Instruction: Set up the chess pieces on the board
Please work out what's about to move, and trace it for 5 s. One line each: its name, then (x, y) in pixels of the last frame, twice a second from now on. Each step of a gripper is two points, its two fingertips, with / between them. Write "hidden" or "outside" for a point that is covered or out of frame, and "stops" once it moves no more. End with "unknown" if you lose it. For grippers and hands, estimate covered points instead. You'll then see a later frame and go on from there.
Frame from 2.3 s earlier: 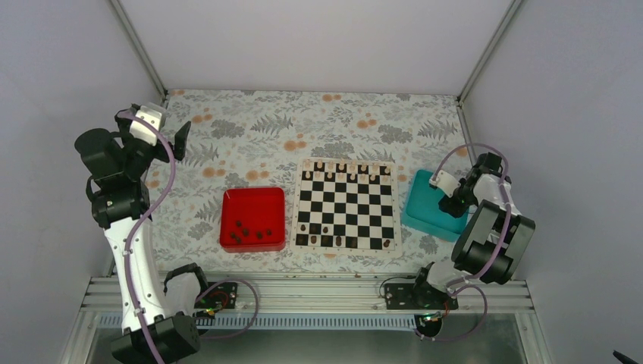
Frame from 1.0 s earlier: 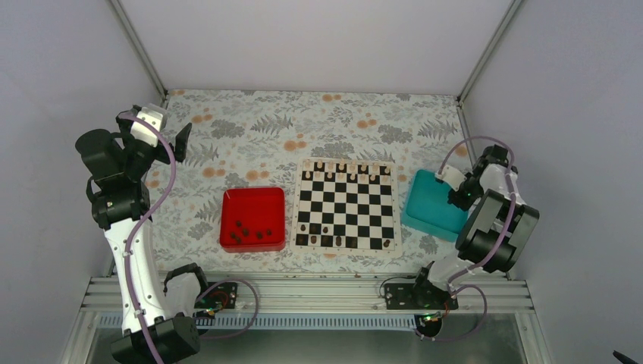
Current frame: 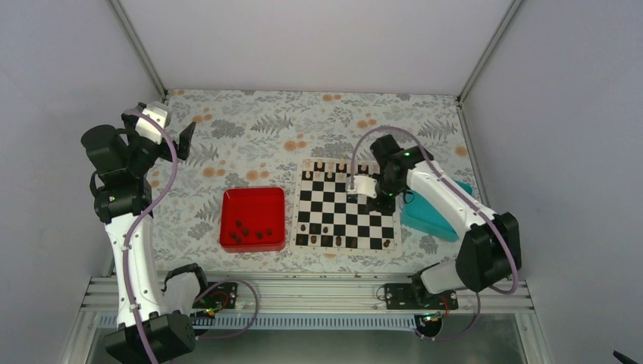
robot's right gripper: (369, 209)/(369, 207) (345, 221)/(345, 219) (340, 224)/(340, 222) (340, 227)/(339, 225) (341, 227)/(341, 220) (335, 209)/(335, 200) (276, 205)/(275, 196) (260, 234)/(258, 226) (260, 235)/(258, 227) (258, 233)/(257, 230) (259, 224)/(259, 222)

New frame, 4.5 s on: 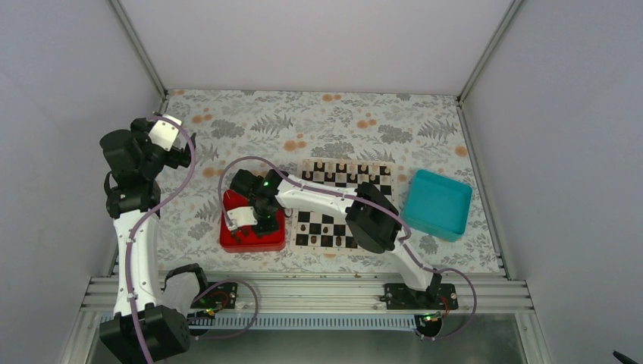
dark chess piece: (259, 234) hidden hidden hidden (367, 241) stops
robot's right gripper: (258, 233)/(257, 230) (259, 223)/(259, 221) (324, 200)/(324, 198) (371, 229)/(371, 227) (368, 239)/(368, 237) (366, 240)/(366, 238) (366, 241)/(366, 239) (365, 241)/(365, 238) (367, 237)/(367, 224) (323, 188)/(323, 174) (263, 221)/(260, 209)

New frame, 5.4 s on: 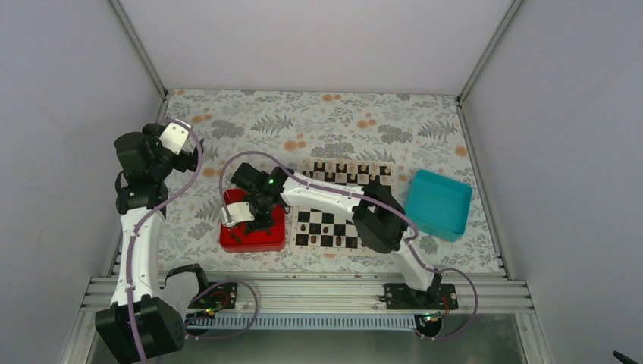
dark chess piece: (245, 231) (245, 231) (245, 231) hidden hidden hidden hidden (378, 243) stops
robot's right gripper: (248, 232)/(245, 223) (245, 233)/(242, 223) (246, 233)/(244, 228) (249, 232)/(248, 230) (290, 193)/(290, 190) (371, 219)/(371, 216) (382, 238)/(382, 236) (380, 242)/(380, 239) (377, 243)/(377, 240) (378, 244)/(378, 237) (372, 214)/(373, 200)

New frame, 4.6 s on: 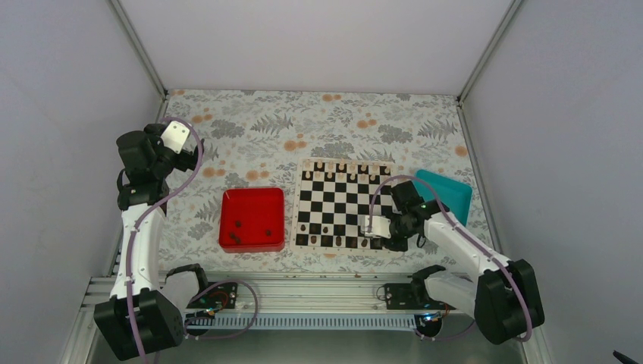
robot's right gripper: (379, 244)/(379, 236) (360, 199)/(361, 185) (256, 205)/(254, 192) (238, 227)/(235, 217) (234, 238)/(231, 229) (233, 241)/(230, 232) (233, 240)/(231, 236) (231, 225)/(230, 222) (291, 190)/(291, 187) (344, 209)/(345, 206) (361, 217)/(361, 214)

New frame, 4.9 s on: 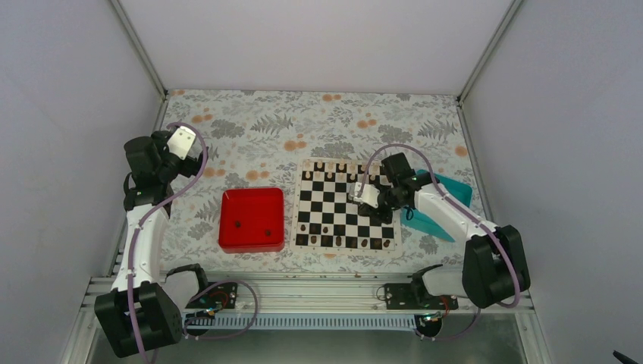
robot's right gripper: (361, 214)/(362, 211) (357, 223)/(357, 221) (353, 222)/(353, 219) (349, 217)/(349, 215) (350, 219)/(350, 212) (353, 220)/(354, 214) (356, 219)/(356, 217) (354, 220)/(354, 218) (348, 231)/(348, 228) stops

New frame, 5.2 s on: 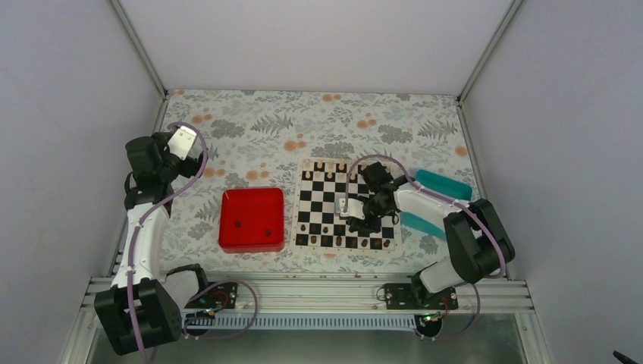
dark chess piece: hidden (349, 216) (349, 216) (349, 216) (349, 216) hidden hidden hidden (364, 230) stops
robot's right gripper: (350, 230)/(350, 225) (351, 226)/(351, 220) (345, 215)/(345, 207) (346, 215)/(346, 207) (346, 217)/(346, 210) (348, 212)/(348, 210) (368, 222)/(368, 220) (366, 229)/(366, 227) (363, 230)/(363, 228) (364, 226)/(364, 217) (336, 191)/(336, 181)

